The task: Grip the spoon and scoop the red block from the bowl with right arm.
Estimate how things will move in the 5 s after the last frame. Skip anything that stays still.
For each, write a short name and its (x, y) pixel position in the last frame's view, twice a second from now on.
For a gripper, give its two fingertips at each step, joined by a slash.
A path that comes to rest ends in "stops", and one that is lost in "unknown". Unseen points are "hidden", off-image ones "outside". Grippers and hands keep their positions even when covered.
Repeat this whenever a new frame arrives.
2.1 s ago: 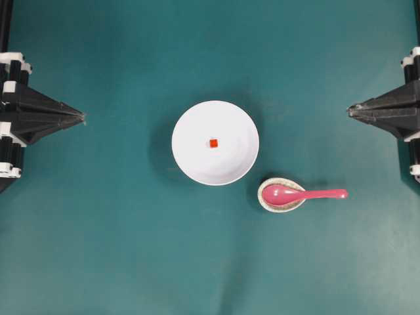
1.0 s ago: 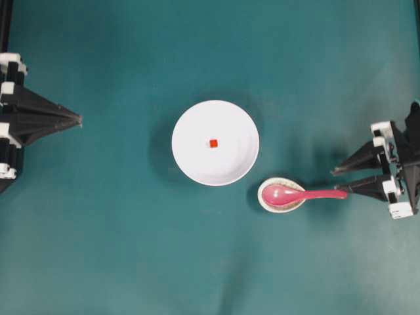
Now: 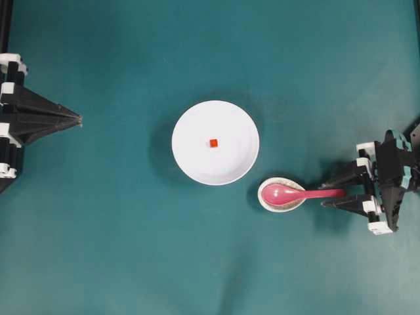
pink spoon: (301, 195) (300, 192) (299, 190) (272, 174) (257, 156) (246, 136) (235, 139) (219, 148) (211, 151) (208, 139) (215, 117)
red block: (213, 143) (213, 143) (213, 143) (213, 143) (213, 143) (213, 143) (206, 147) (192, 155) (187, 154) (200, 146) (231, 136)
robot's right gripper: (330, 214)/(326, 183) (330, 208)/(327, 183) (328, 204)/(325, 182) (309, 198)/(307, 175) (284, 138)/(290, 119) (260, 143)/(269, 125) (254, 147)/(262, 129) (237, 162)/(243, 143) (229, 171)/(235, 152) (226, 162)/(233, 144) (235, 140)/(242, 129)

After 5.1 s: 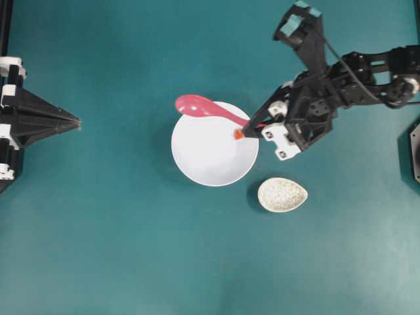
pink spoon: (217, 112) (267, 152) (304, 186) (307, 188) (305, 192) (303, 194) (303, 194) (302, 194) (301, 194) (300, 194) (292, 183)
red block: (239, 134) (204, 150) (205, 151) (211, 149) stops
robot's right gripper: (241, 136)/(247, 126) (293, 179)/(298, 168) (336, 209)/(340, 196) (332, 208)/(336, 195) (340, 210)/(346, 179) (330, 207)/(326, 172) (336, 212)/(329, 179) (329, 204)/(325, 171) (333, 210)/(328, 178) (333, 207)/(328, 181) (326, 210)/(321, 186)

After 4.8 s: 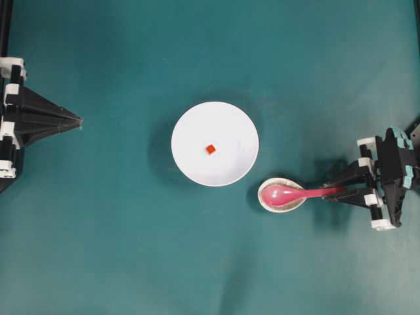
pink spoon: (300, 194) (280, 169) (260, 144) (243, 147) (236, 152) (233, 148) (233, 142) (220, 138) (211, 138) (218, 135) (225, 123)
red block: (211, 149) (211, 149) (211, 149) (211, 149) (210, 145) (209, 139) (206, 137) (195, 135) (193, 136) (197, 130) (203, 116)
robot's right gripper: (332, 206)/(328, 183) (307, 188)/(305, 165) (290, 140)/(296, 118) (262, 161)/(265, 139) (244, 158)/(248, 136) (252, 157)/(258, 136) (254, 152)/(259, 131) (241, 149)/(247, 128) (229, 151)/(235, 131) (243, 154)/(250, 135) (258, 139)/(263, 117)

